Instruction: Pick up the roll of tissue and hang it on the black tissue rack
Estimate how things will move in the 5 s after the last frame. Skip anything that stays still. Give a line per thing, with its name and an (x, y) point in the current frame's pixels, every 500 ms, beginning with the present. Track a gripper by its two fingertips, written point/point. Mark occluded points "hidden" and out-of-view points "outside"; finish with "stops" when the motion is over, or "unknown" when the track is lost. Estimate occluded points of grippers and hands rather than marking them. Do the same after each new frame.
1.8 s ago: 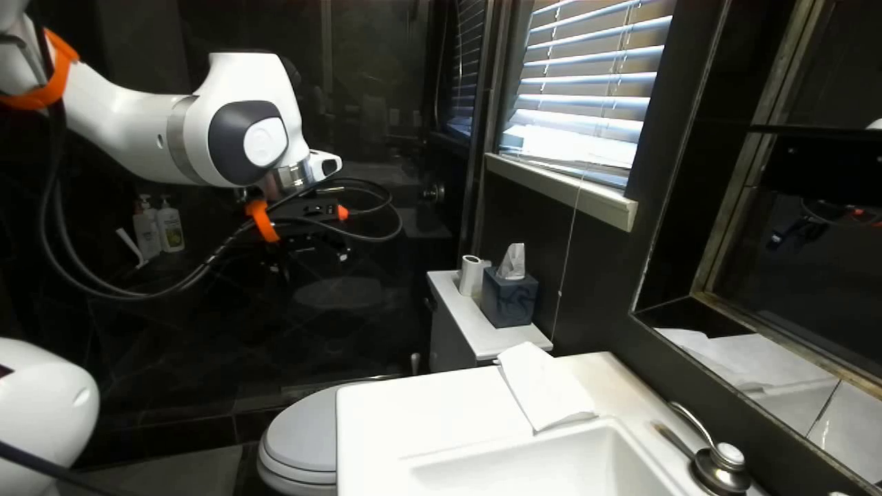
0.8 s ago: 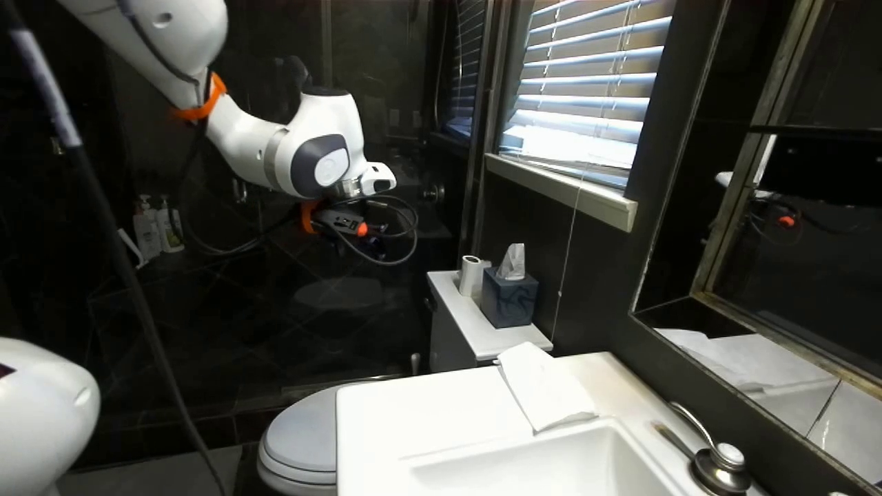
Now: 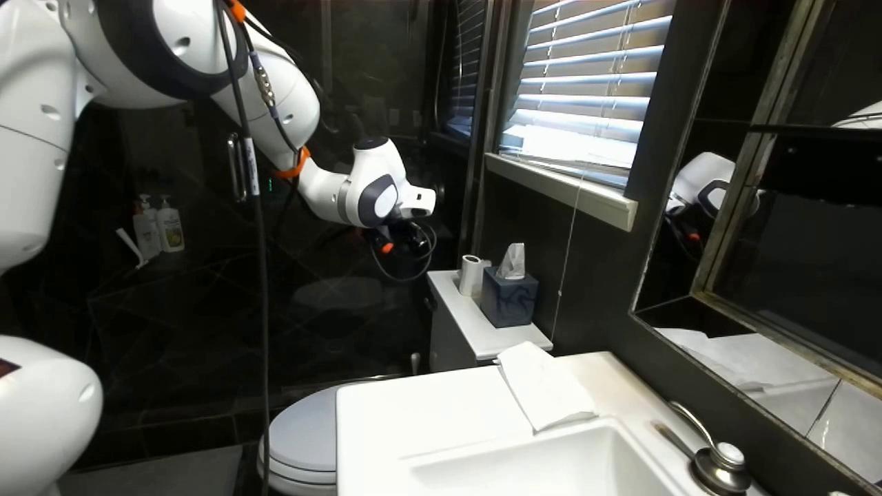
gripper: (430, 265)/(411, 249) (442, 259)/(428, 241) (446, 262)/(432, 245) (453, 266)/(441, 248) (469, 273)/(457, 256) (477, 267)/(463, 252) (477, 265)/(461, 252) (476, 269)/(460, 257) stops

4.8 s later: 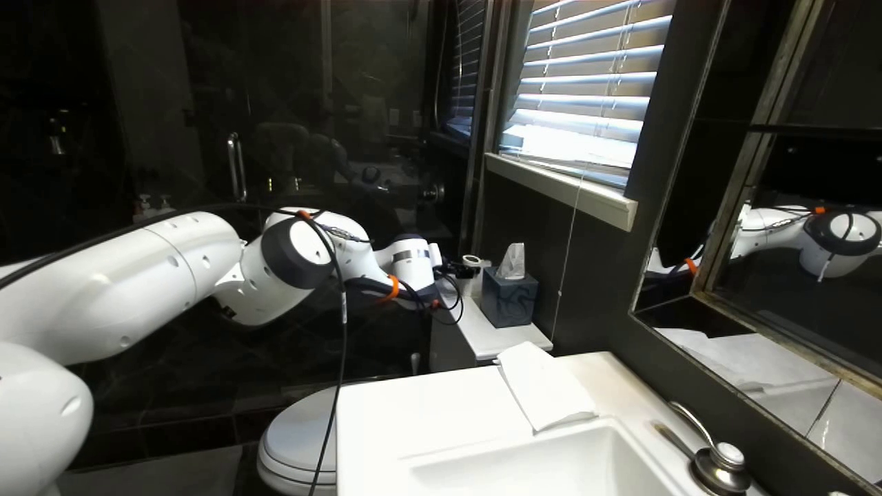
white toilet paper roll: (471, 277) (471, 277) (471, 277) (471, 276) (470, 276) (470, 274) (469, 271) (466, 266) (447, 266) (429, 275) (416, 291)
gripper: (479, 268)/(464, 260) (478, 270)/(465, 262) (477, 269)/(464, 261) (477, 269)/(464, 261) (476, 267)/(465, 260) (474, 267)/(463, 260) (473, 265)/(462, 256) (470, 256)/(460, 247) (453, 257)/(444, 248) (440, 264)/(430, 259) (427, 279)/(417, 275)

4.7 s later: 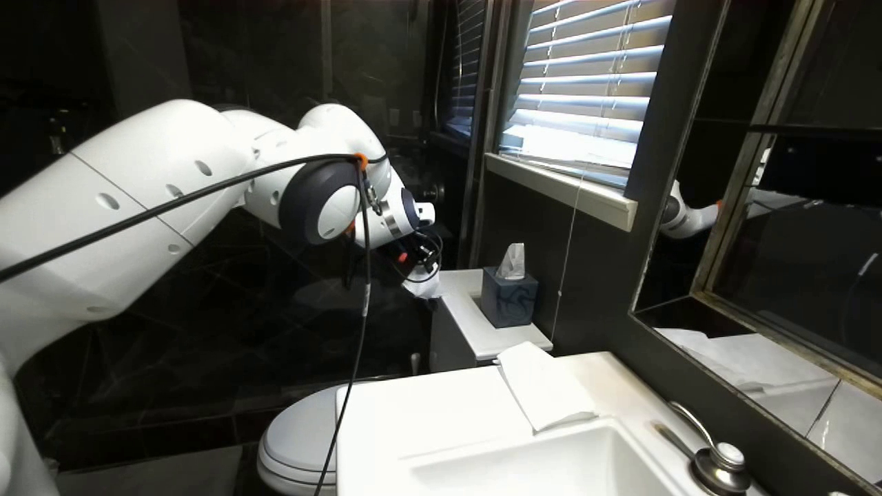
white toilet paper roll: (422, 281) (410, 299) (409, 301) (409, 302) (392, 316) (378, 341) (379, 369) (380, 387) (383, 395) hidden hidden
gripper: (433, 269)/(424, 265) (424, 285)/(416, 281) (421, 286)/(416, 285) (423, 286)/(417, 286) (404, 296)/(398, 296) (386, 322)/(381, 323) (384, 350)/(379, 351) (383, 371)/(378, 373) (387, 377)/(382, 378) (386, 385)/(380, 387) (382, 396)/(377, 399)

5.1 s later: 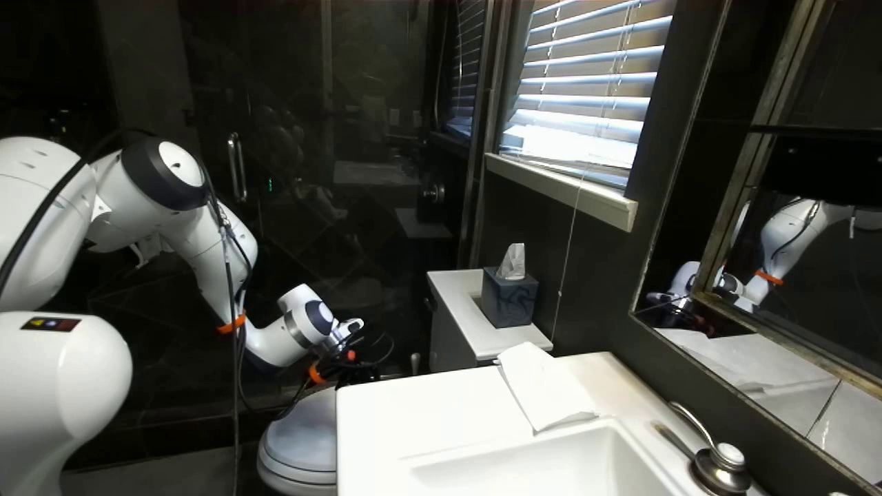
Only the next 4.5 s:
gripper: (382, 397)/(377, 400) (386, 401)/(379, 405) (389, 406)/(370, 417) (386, 414)/(373, 421) (388, 418)/(371, 427) (386, 422)/(365, 433) (384, 431)/(362, 442) (393, 399)/(360, 413) (369, 353)/(331, 361) (362, 302)/(320, 301)

